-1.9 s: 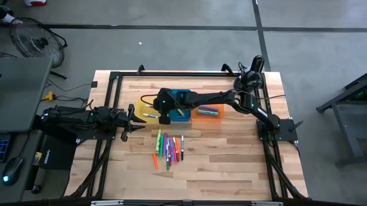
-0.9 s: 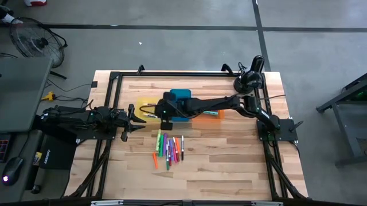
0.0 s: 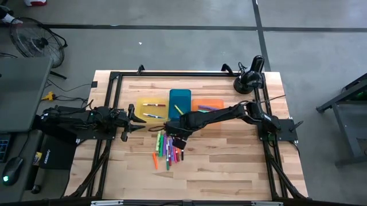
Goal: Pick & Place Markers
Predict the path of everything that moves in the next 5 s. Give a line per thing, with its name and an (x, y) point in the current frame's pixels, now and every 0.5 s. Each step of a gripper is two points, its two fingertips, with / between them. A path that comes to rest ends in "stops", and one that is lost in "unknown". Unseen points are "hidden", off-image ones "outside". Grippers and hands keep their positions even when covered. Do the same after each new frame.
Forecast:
robot's right gripper: (181, 133)/(183, 130) (183, 134)/(186, 132) (183, 139)/(186, 137) (181, 140)/(188, 136) (180, 142)/(188, 138) (181, 147)/(189, 142) (187, 155)/(195, 149) (189, 158)/(197, 153) (191, 157)/(199, 152) (192, 158)/(200, 152) (194, 160)/(202, 155)

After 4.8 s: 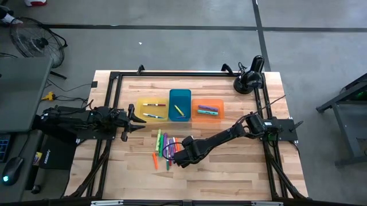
white marker with black cap: hidden hidden hidden hidden hidden (187, 146) (192, 138) (178, 131) (165, 124) (154, 121) (148, 117)
robot's left gripper: (146, 123)/(145, 127) (146, 123)/(145, 127) (146, 123)/(145, 127) (146, 123)/(145, 127) (146, 123)/(145, 127) (146, 123)/(145, 127) (146, 123)/(145, 127) (146, 122)/(145, 126) (146, 122)/(145, 126) (144, 114)/(144, 118) (142, 113)/(141, 117)
robot's right gripper: (193, 159)/(201, 153) (195, 161)/(203, 156) (195, 159)/(201, 155) (197, 158)/(200, 156) (198, 156)/(199, 156) (197, 154)/(198, 154) (199, 143)/(199, 142) (188, 134)/(189, 133) (171, 127)/(172, 126) (161, 122)/(161, 121) (152, 118)/(152, 118)

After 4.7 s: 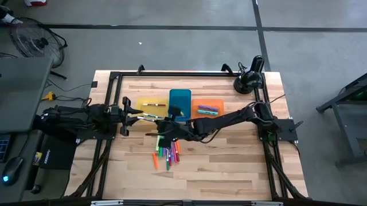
white marker with black cap: (151, 120) (146, 114) (145, 114) (143, 113) (143, 113) (143, 112) (143, 112) (143, 110) (144, 107) (145, 104) (147, 101)
robot's left gripper: (143, 112)/(143, 116) (140, 112)/(140, 117) (137, 110)/(137, 115) (136, 108)/(136, 113) (134, 107)/(134, 111) (141, 107)/(141, 114) (141, 107)/(141, 111) (141, 107)/(141, 108) (144, 104)/(145, 105) (146, 99)/(146, 100) (148, 97)/(148, 98)
robot's right gripper: (157, 122)/(157, 121) (151, 117)/(151, 116) (148, 115)/(148, 115) (147, 115)/(147, 114) (146, 114)/(147, 113) (146, 114)/(146, 113) (146, 114)/(147, 114) (147, 113)/(148, 111) (158, 112)/(163, 103) (180, 116)/(185, 107) (184, 118)/(190, 110)

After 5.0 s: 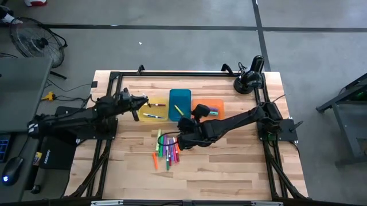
white marker with black cap: (147, 101) (147, 104) (149, 105) (149, 105) (150, 108) stops
pale yellow-green highlighter: (158, 140) (158, 140) (158, 140) (158, 140) (158, 140) (158, 140) (158, 140) (158, 140) (156, 140) (151, 141) (150, 141)
robot's left gripper: (148, 97)/(148, 98) (151, 102)/(151, 102) (151, 103)/(151, 104) (151, 104)/(150, 105) (150, 102)/(150, 107) (154, 103)/(155, 108) (155, 115)/(157, 120) (152, 124)/(157, 128) (156, 133)/(160, 136) (154, 135)/(157, 138) (152, 136)/(156, 140)
robot's right gripper: (184, 118)/(190, 110) (186, 119)/(191, 110) (190, 120)/(194, 111) (192, 121)/(196, 112) (192, 121)/(196, 112) (201, 120)/(204, 111) (208, 122)/(213, 115) (205, 124)/(211, 118) stops

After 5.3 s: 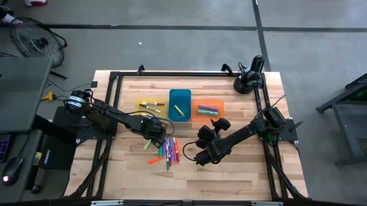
pale yellow-green highlighter: (150, 141) (149, 140) (147, 139) (147, 138) (153, 135) (159, 132) (172, 126) (187, 120) (198, 120) (204, 122) (204, 122)
robot's left gripper: (152, 136)/(155, 140) (148, 136)/(151, 140) (148, 138)/(150, 139) (149, 136)/(150, 138) (160, 133)/(161, 134) (168, 129)/(169, 131) (175, 122)/(176, 123) (184, 120)/(184, 123) (200, 121)/(200, 124) (205, 122)/(205, 124) (205, 122)/(204, 125)
robot's right gripper: (205, 125)/(211, 119) (205, 125)/(211, 119) (205, 125)/(211, 119) (205, 125)/(211, 119) (205, 126)/(211, 119) (205, 126)/(211, 119) (208, 125)/(214, 118) (207, 118)/(214, 111) (214, 122)/(220, 114) (206, 129)/(209, 119) (194, 129)/(196, 119)

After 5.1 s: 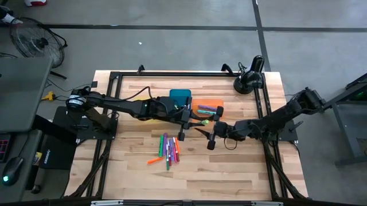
pale yellow-green highlighter: (204, 122) (204, 121) (203, 110) (203, 104) hidden hidden hidden hidden (206, 109) hidden (206, 109)
robot's left gripper: (205, 122)/(204, 125) (204, 120)/(203, 124) (186, 109)/(186, 117) (165, 113)/(166, 119) (154, 115)/(153, 121) (152, 117)/(151, 123) stops
robot's right gripper: (194, 128)/(196, 119) (196, 120)/(197, 118) (199, 110)/(200, 109) (204, 106)/(205, 104) (208, 107)/(208, 106) (211, 111)/(211, 109) (213, 112)/(213, 110) (214, 109)/(215, 103) (201, 108)/(204, 103) (187, 122)/(190, 118) (179, 138)/(183, 134)

